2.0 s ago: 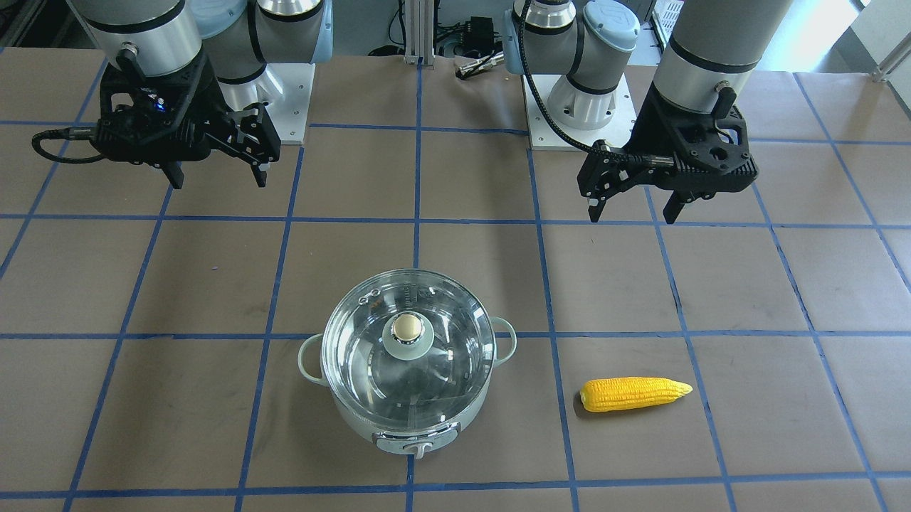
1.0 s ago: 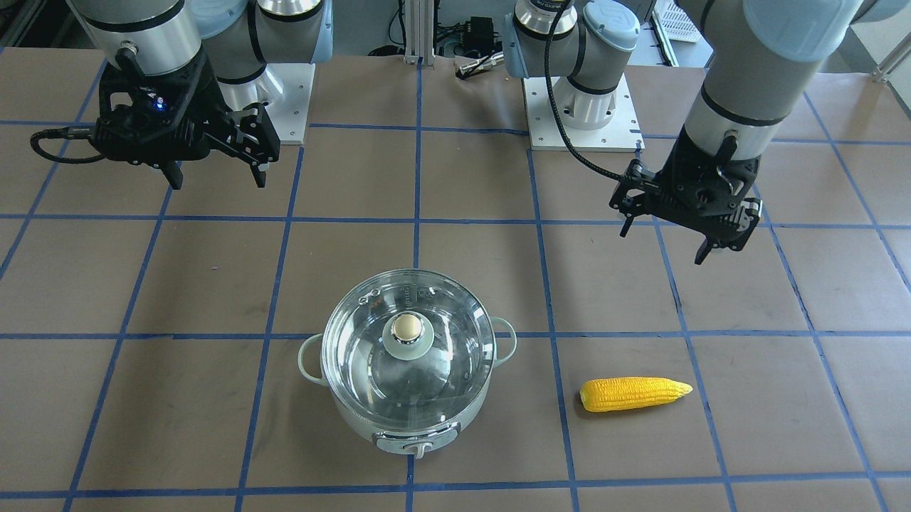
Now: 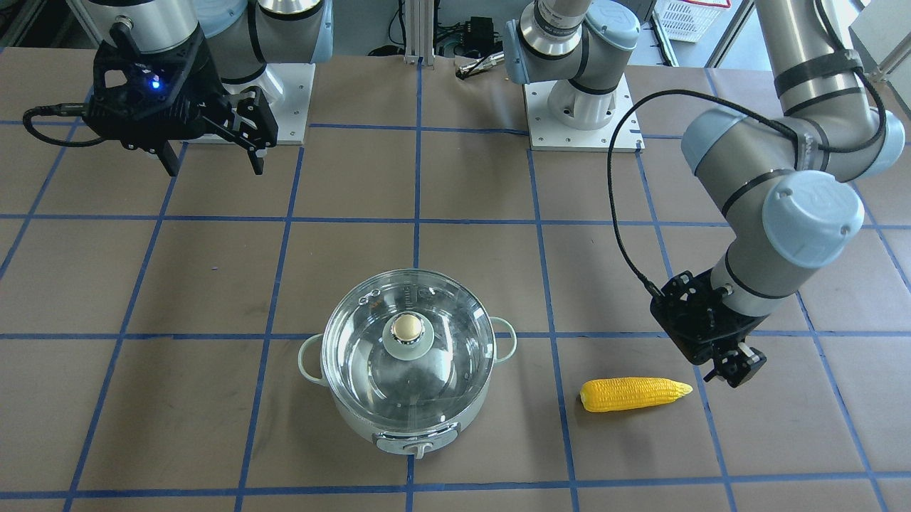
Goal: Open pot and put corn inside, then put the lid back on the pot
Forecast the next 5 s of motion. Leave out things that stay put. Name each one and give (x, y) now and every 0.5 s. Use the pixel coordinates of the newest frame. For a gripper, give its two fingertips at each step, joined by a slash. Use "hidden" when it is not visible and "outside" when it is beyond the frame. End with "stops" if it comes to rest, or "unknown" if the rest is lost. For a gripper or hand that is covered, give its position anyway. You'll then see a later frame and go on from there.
yellow corn cob: (633, 394) (633, 394) (633, 394) (633, 394) (633, 394) (636, 396) (641, 395) (659, 366) (648, 340) (619, 314) (607, 308)
robot's left gripper: (707, 375)/(666, 325) (685, 409)/(652, 358) (672, 418)/(643, 367) (664, 422)/(637, 372) (661, 422)/(635, 372) (655, 415)/(637, 380) (657, 407)/(645, 384) (682, 379)/(670, 359) (693, 339)/(681, 321) (643, 325)/(633, 306) (621, 321)/(613, 302)

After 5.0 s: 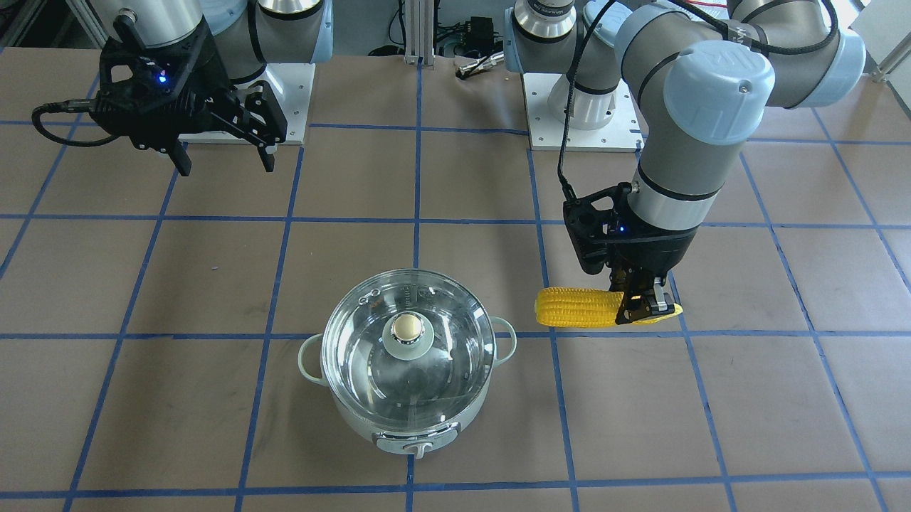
yellow corn cob: (606, 307) (609, 307) (609, 307) (605, 307) (601, 307) (601, 307) (598, 308) (590, 311) (531, 317) (465, 324) (437, 329)
glass lid with knob: (407, 344) (407, 344) (407, 344) (407, 344) (407, 344) (407, 344) (388, 328) (332, 282) (286, 248) (242, 215) (238, 211)
robot's left gripper: (621, 321)/(613, 302) (622, 322)/(615, 303) (620, 322)/(614, 303) (614, 323)/(608, 304) (614, 324)/(608, 305) (614, 323)/(608, 304) (616, 323)/(609, 304) (608, 324)/(601, 305) (561, 320)/(554, 302) (481, 334)/(475, 317) (449, 338)/(444, 320)
robot's right gripper: (268, 174)/(190, 176) (314, 258)/(238, 258) (389, 322)/(319, 317) (435, 338)/(370, 332) (431, 340)/(376, 337) (421, 341)/(387, 340) (417, 331)/(381, 330) (359, 275)/(319, 275) (271, 217)/(228, 219) (250, 194)/(208, 196) (249, 190)/(208, 192)

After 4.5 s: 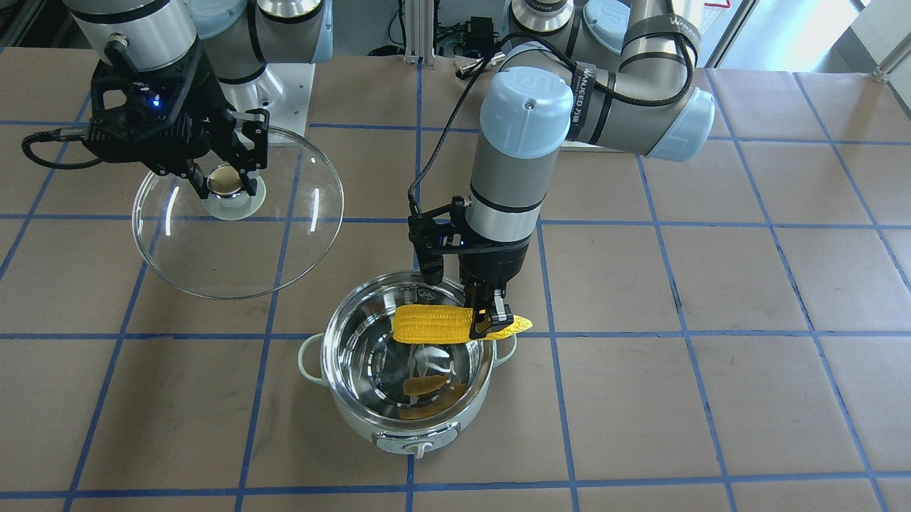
yellow corn cob: (458, 324) (435, 329) (411, 335) (402, 345) (406, 360) (408, 370) stops
glass lid with knob: (238, 212) (238, 211) (239, 210) (239, 209) (239, 209) (245, 216) (264, 238) (288, 262) (353, 301) (409, 335) (410, 340)
robot's left gripper: (476, 336)/(470, 318) (447, 337)/(442, 320) (419, 344)/(415, 326) (417, 352)/(413, 333) (426, 358)/(410, 307) (450, 338)/(421, 288) (556, 349)/(505, 303) (592, 335)/(525, 304) (594, 298)/(526, 288) (614, 284)/(546, 281) (616, 283)/(548, 280)
robot's right gripper: (249, 193)/(207, 195) (250, 190)/(208, 192) (250, 189)/(208, 192) (250, 189)/(208, 191) (250, 189)/(208, 191) (250, 189)/(208, 192) (252, 194)/(210, 196) (301, 241)/(260, 243) (388, 297)/(349, 298) (424, 321)/(387, 322) (429, 334)/(393, 335)

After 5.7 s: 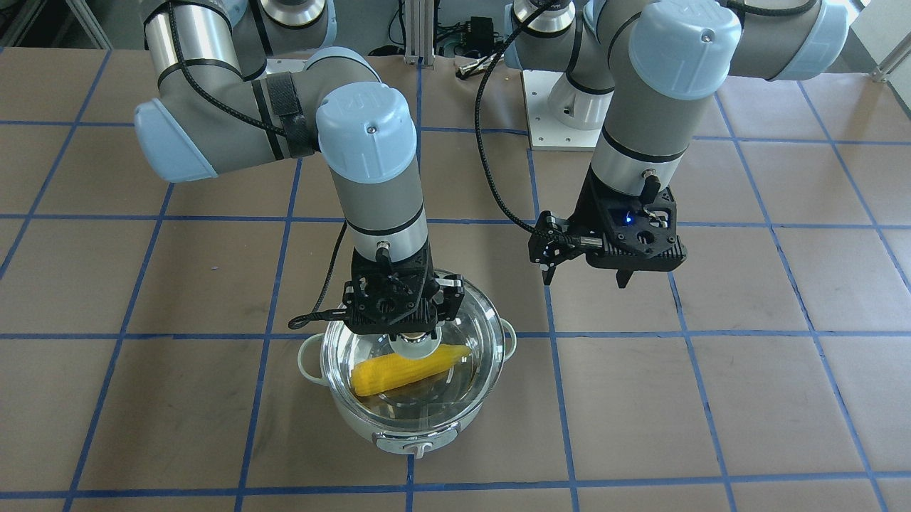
robot's right gripper: (429, 339)/(394, 340) (428, 338)/(393, 340) (425, 336)/(390, 337) (424, 337)/(390, 338) (424, 337)/(389, 338) (419, 341)/(385, 341) (415, 345)/(380, 345) (415, 343)/(381, 343) (430, 338)/(366, 338) (415, 315)/(346, 315) (310, 213)/(236, 212)

